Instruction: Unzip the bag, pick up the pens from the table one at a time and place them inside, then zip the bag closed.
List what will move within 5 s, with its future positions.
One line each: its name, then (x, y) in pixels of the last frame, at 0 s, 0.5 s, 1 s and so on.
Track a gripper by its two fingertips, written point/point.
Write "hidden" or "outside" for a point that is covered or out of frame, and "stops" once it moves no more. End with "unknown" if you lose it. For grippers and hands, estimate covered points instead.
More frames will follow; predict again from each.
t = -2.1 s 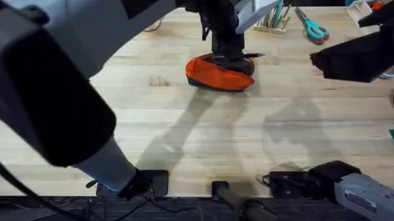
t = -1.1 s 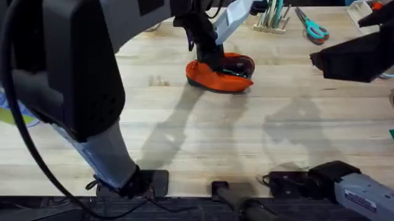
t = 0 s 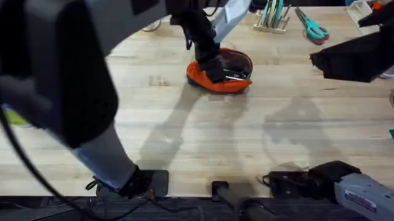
robot's left gripper: (220, 54)/(224, 78) (197, 21)/(205, 50) (163, 13)/(178, 38) (150, 31)/(163, 58) (158, 55)/(169, 80) (145, 56)/(159, 79) stops
robot's right gripper: (315, 52)/(361, 21) (315, 52)/(361, 21) (315, 50)/(361, 20) (315, 46)/(361, 16) (303, 47)/(345, 20) (281, 51)/(313, 30) (269, 51)/(293, 33) (223, 59)/(250, 58) (193, 61)/(222, 64) (185, 56)/(220, 62) (184, 51)/(219, 61)

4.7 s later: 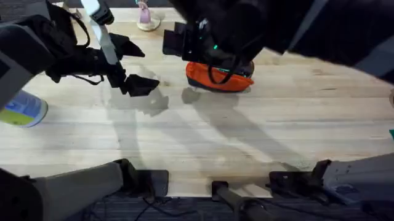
robot's right gripper: (183, 52)/(219, 59) (184, 51)/(218, 61) (180, 53)/(214, 63) (175, 59)/(208, 66) (174, 67)/(204, 71) (180, 65)/(207, 71) (193, 68)/(193, 68) (195, 70)/(195, 70) (194, 57)/(194, 57) stops

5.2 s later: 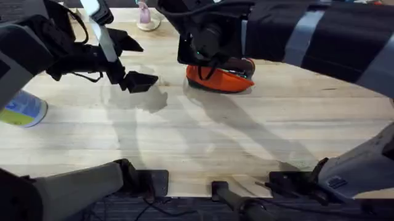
robot's left gripper: (144, 51)/(157, 75) (147, 43)/(160, 67) (166, 49)/(174, 70) (191, 56)/(194, 78) (205, 59)/(206, 83) (204, 65)/(205, 76) (204, 70)/(204, 70) stops
robot's right gripper: (195, 57)/(195, 57) (195, 56)/(195, 56) (195, 56)/(195, 56) (195, 56)/(195, 56) (195, 56)/(195, 56) (194, 56)/(195, 56) (194, 57)/(194, 57) (200, 58)/(200, 58) (217, 55)/(217, 55) (240, 55)/(240, 55) (253, 54)/(254, 54)

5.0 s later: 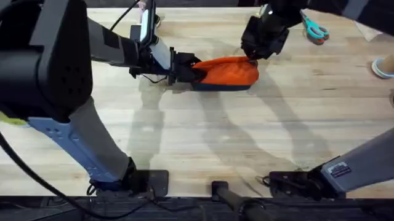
robot's left gripper: (206, 71)/(206, 71) (207, 71)/(207, 71) (207, 71)/(207, 71) (208, 71)/(208, 72) (205, 71)/(205, 71) (205, 71)/(205, 71) (205, 71)/(205, 71) (205, 59)/(206, 82) (204, 59)/(206, 82) (189, 45)/(203, 59) (163, 55)/(187, 72)
robot's right gripper: (253, 54)/(254, 54) (265, 48)/(265, 48) (269, 54)/(269, 54) (271, 75)/(272, 75) (283, 76)/(283, 76) (275, 34)/(310, 41) (269, 59)/(303, 57) (269, 62)/(303, 60) (269, 60)/(303, 57) (278, 59)/(315, 54) (283, 57)/(322, 52)

